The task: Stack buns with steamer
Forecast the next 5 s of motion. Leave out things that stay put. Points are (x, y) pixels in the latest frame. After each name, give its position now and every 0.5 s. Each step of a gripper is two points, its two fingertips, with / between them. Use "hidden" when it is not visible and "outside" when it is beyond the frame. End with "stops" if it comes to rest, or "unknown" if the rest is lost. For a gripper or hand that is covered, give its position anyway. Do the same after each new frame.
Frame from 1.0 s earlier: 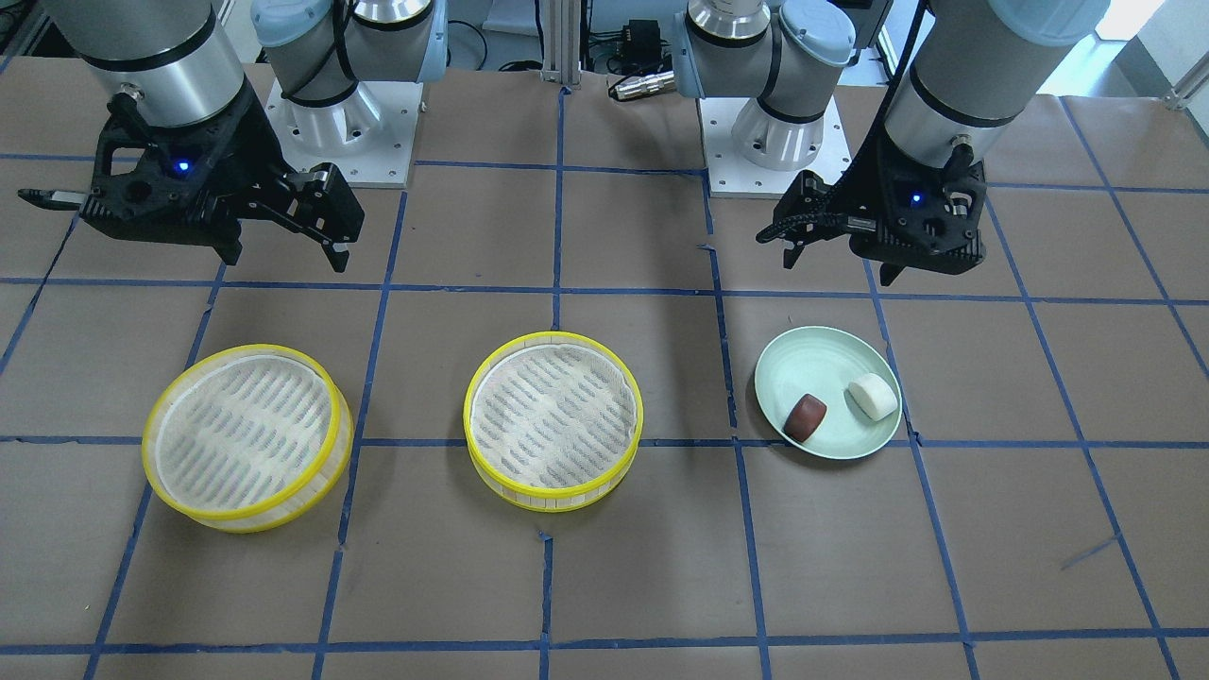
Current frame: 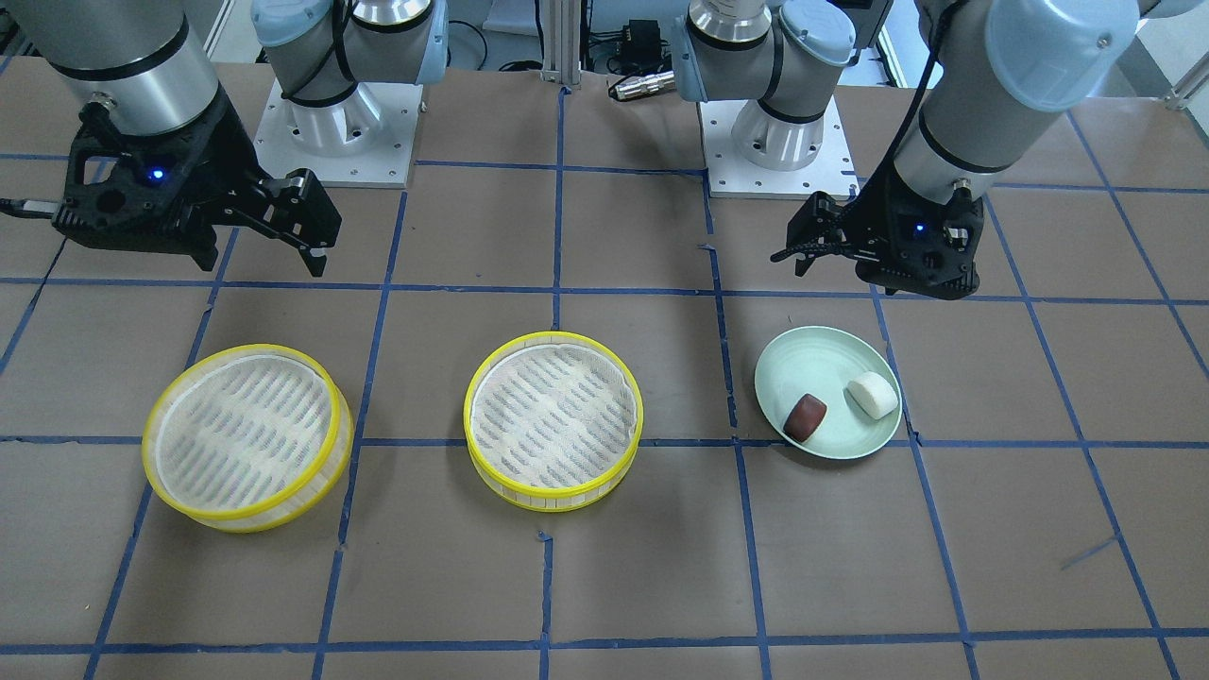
yellow-rimmed steamer basket: (247, 436) (247, 436) (247, 436) (247, 435) (247, 433) (238, 424) (212, 400) (239, 390) (338, 400) (438, 410) (485, 406)
white bun: (873, 397) (873, 397) (873, 397) hidden hidden hidden hidden (625, 427) (597, 442) (570, 457) hidden
robot's left gripper: (879, 289)/(797, 272) (908, 344)/(837, 331) (912, 394)/(847, 381) (897, 405)/(853, 397) (883, 406)/(874, 405) (862, 393)/(856, 392) (724, 391)/(720, 391) (600, 425)/(595, 425) (611, 419)/(563, 422) (761, 438)/(686, 433) (849, 422)/(780, 413)
robot's right gripper: (310, 269)/(210, 262) (193, 313)/(96, 316) (187, 400)/(105, 405) (186, 428)/(112, 435) (163, 437)/(144, 439) (129, 434)/(123, 435) (84, 393)/(76, 394) (113, 388)/(105, 388) (206, 394)/(199, 394) (354, 397)/(347, 397) (451, 402)/(445, 401)

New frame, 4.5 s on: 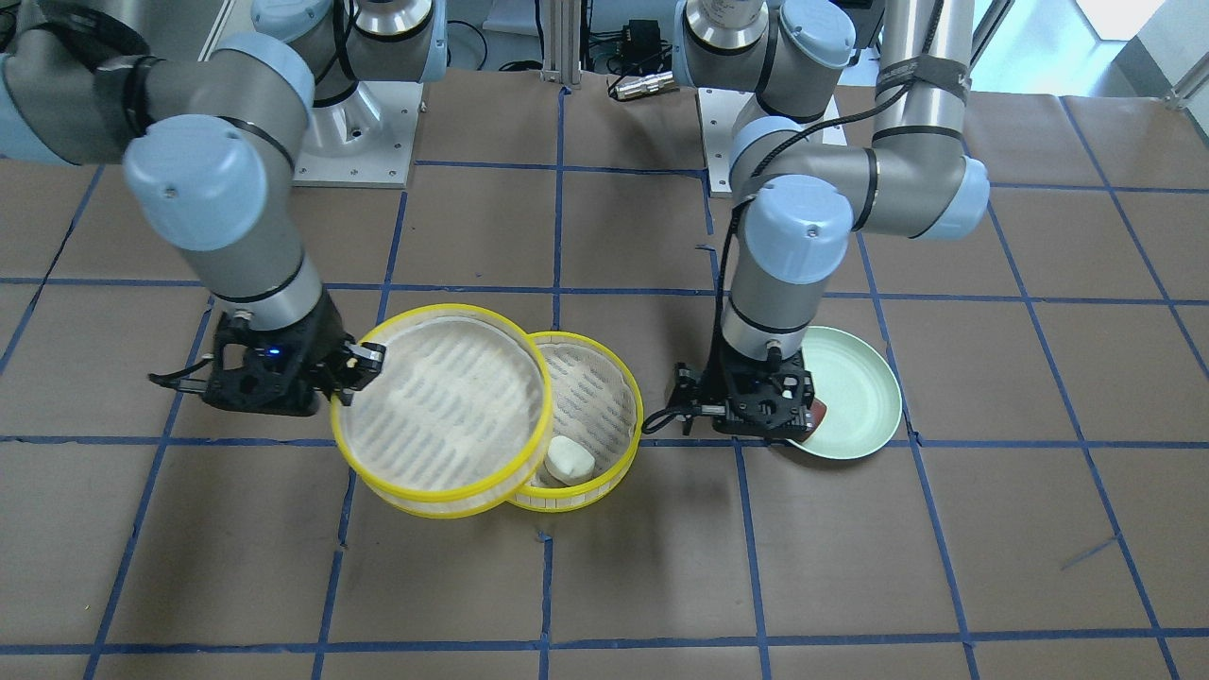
yellow-rimmed steamer basket: (442, 410) (486, 406) (531, 402) (552, 400) stops
brown bun: (805, 417) (805, 417) (805, 417) (796, 411) (778, 399) (761, 388) (707, 390) (644, 397) (581, 403) (567, 404) (567, 404)
robot's left gripper: (766, 437)/(692, 432) (851, 422)/(781, 413) (843, 419)/(784, 411) (818, 421)/(805, 419) (819, 403)/(813, 402) (741, 376)/(734, 375) (611, 366)/(605, 366) (572, 388)/(549, 388) (599, 389)/(531, 384) (768, 392)/(678, 378) (879, 280)/(782, 268)
robot's right gripper: (361, 398)/(354, 397) (452, 401)/(446, 401) (457, 394)/(451, 393) (461, 388)/(455, 388) (464, 386)/(456, 386) (454, 381)/(395, 375) (346, 310)/(250, 299) (334, 272)/(235, 262) (347, 248)/(251, 240) (345, 249)/(249, 241) (338, 251)/(241, 242)

